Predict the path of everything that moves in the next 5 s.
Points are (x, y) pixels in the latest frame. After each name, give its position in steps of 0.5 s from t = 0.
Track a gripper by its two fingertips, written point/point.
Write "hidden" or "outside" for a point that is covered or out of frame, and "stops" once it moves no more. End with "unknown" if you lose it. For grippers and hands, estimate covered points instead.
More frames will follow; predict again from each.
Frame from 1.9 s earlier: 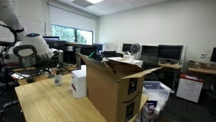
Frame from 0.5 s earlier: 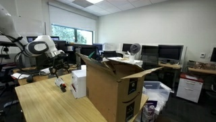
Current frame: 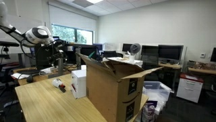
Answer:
gripper: (66, 63)/(56, 68) (67, 62)/(56, 66) (65, 66)/(54, 68) (62, 67)/(52, 70) (61, 70)/(50, 73) (60, 73)/(49, 75) (61, 74)/(50, 76) (62, 75)/(51, 78) (63, 79)/(52, 81) (64, 80)/(54, 83) (66, 81)/(55, 84)

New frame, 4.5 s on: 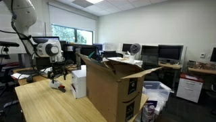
white printed mug: (54, 84) (54, 84) (54, 84) (54, 84) (55, 84) (55, 83) (55, 83) (57, 84) (60, 86) stops
gripper: (64, 80)/(54, 83) (66, 81)/(55, 84) (67, 83)/(56, 86) (66, 85)/(55, 88) (64, 87)/(57, 89) (64, 85)/(58, 88) (63, 82)/(57, 85) (63, 77)/(57, 80) (61, 73)/(55, 77) (67, 75)/(59, 80) (73, 78)/(63, 83)

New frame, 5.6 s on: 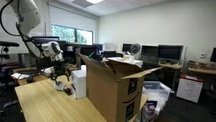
white printed mug: (59, 86) (59, 86) (57, 85) (55, 84) (55, 84) (54, 84) (54, 85) (55, 85) (54, 83) (54, 82) (53, 80)
gripper: (68, 81)/(57, 85) (64, 83)/(56, 86) (61, 83)/(54, 84) (58, 82)/(52, 83) (60, 84)/(50, 86) (62, 86)/(50, 87) (61, 87)/(49, 89) (59, 89)/(50, 90) (57, 89)/(50, 90) (55, 82)/(53, 82) (55, 77)/(54, 77)

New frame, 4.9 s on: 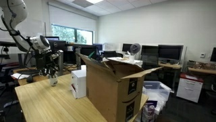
gripper: (54, 77)/(54, 77) (54, 78)/(54, 78) (52, 79)/(52, 80) (53, 75)/(52, 76) (52, 73)/(52, 73) (50, 71)/(50, 71) (50, 70)/(49, 71) (56, 67)/(50, 70) (61, 65)/(51, 68) (64, 65)/(55, 67) (68, 64)/(61, 64)

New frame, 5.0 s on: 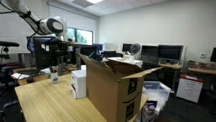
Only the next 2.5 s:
gripper: (68, 64)/(61, 64) (69, 61)/(63, 61) (67, 59)/(60, 60) (64, 58)/(57, 58) stops

